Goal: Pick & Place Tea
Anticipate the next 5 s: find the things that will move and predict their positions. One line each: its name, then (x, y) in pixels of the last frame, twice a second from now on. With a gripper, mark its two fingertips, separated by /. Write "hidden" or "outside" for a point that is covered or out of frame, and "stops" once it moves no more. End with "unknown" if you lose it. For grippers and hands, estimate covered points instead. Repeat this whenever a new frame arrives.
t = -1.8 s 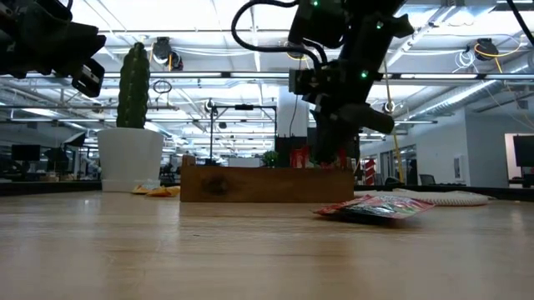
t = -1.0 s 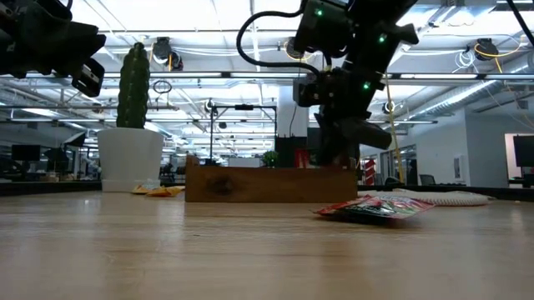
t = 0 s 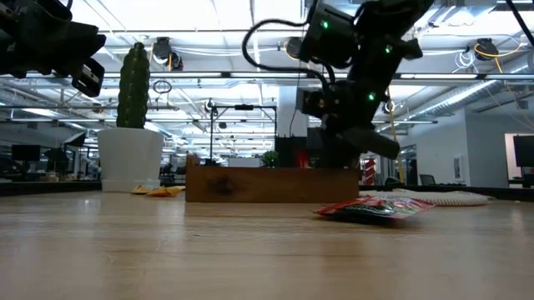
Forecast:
red tea packet: (384, 207) (384, 207) (384, 207) (384, 207) (384, 207) (384, 207) (384, 207) (365, 208) (360, 208) (360, 208) (347, 210)
red tea packet: (357, 211) (357, 211) (357, 211) (357, 211) (357, 211) (357, 211) (357, 211) (331, 211) (328, 211) (328, 211) (320, 211)
robot's right gripper: (323, 179)/(323, 179) (325, 178)/(325, 178) (315, 168)/(315, 168) (330, 108)/(330, 108) outside outside outside (481, 196)/(481, 196) (395, 134)/(388, 143) (361, 132)/(336, 144) (373, 205)/(333, 192)

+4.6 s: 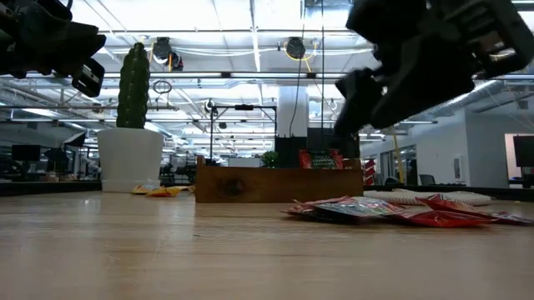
red tea packet: (360, 208) (344, 211) (340, 210) (336, 157) (328, 134) (320, 126) (317, 144) (316, 145) (312, 160) stops
red tea packet: (328, 211) (318, 211) (314, 212) stops
red tea packet: (470, 211) (470, 208) (482, 209) stops
robot's right gripper: (363, 125)/(334, 133) (370, 213)/(328, 200) (371, 218)/(339, 211) (357, 174)/(353, 174) (322, 115)/(323, 115) (323, 138)/(324, 138) (320, 151)/(324, 150) (318, 152)/(321, 152) (315, 151)/(324, 150) (309, 141)/(315, 138) (309, 154)/(304, 136)

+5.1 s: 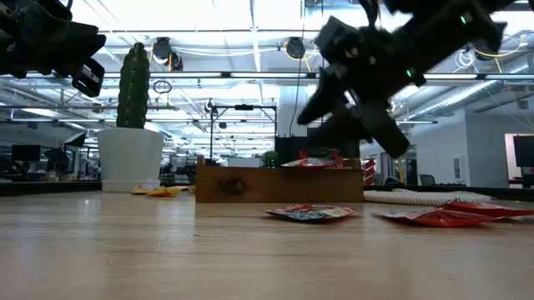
red tea packet: (310, 163) (310, 163) (310, 164) (309, 156) (317, 149) (328, 147) (327, 152) (324, 157) (321, 163) stops
robot's right gripper: (303, 143)/(298, 124) (305, 185)/(295, 164) (292, 169)/(288, 155) (291, 163)/(291, 163) (299, 114)/(299, 114) (326, 113)/(326, 113) (321, 125)/(321, 125) (319, 142)/(319, 142) (318, 138)/(319, 139) (311, 105)/(316, 107) (315, 146)/(315, 146)

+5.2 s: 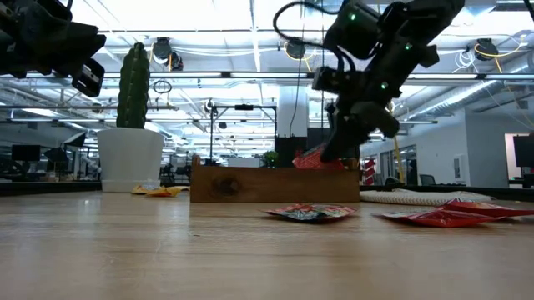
wooden box: (275, 183) (277, 183) (279, 183) (282, 183) (282, 183) (277, 183) (270, 183) (264, 183) stops
red tea packet: (320, 166) (320, 168) (320, 171) (325, 173) (325, 174) (321, 174) (315, 174) stops
robot's right gripper: (322, 161)/(322, 161) (322, 175)/(322, 175) (312, 124)/(312, 124) (320, 170)/(320, 170) (326, 189)/(326, 189) (306, 177)/(306, 177) (295, 167)/(295, 167) (291, 91)/(291, 91) outside outside/(451, 137) outside/(531, 204)

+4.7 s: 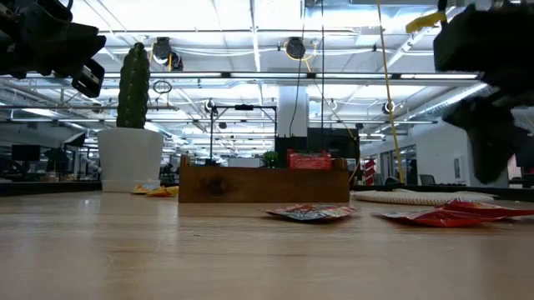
red tea packet: (484, 209) (497, 206) (505, 204) (502, 204) (499, 204) (489, 203) (447, 204) (447, 204) (447, 204) (475, 207) (503, 209)
robot's right gripper: outside/(493, 181) outside outside (507, 204)/(503, 199) (528, 195)/(525, 191) outside (506, 201)/(518, 217) (441, 117)/(438, 138) (410, 108)/(406, 117) (396, 169)/(392, 172) (417, 214)/(416, 212)

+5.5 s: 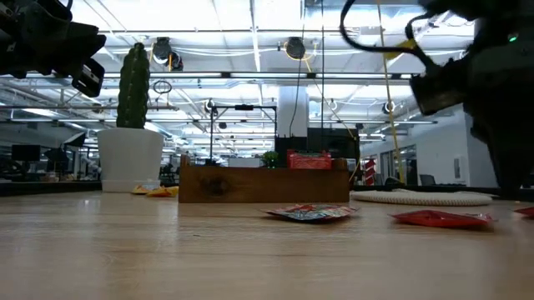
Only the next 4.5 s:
red tea packet: (531, 212) (530, 211) (525, 208) (509, 206) (500, 205) (494, 206) (495, 206) (494, 207) (491, 208) (489, 207)
robot's right gripper: (517, 185)/(514, 189) outside outside outside (489, 205)/(493, 198) (494, 169)/(495, 166) (524, 184)/(520, 182) (505, 209)/(505, 210) (532, 244)/(532, 243) (432, 157)/(432, 157)

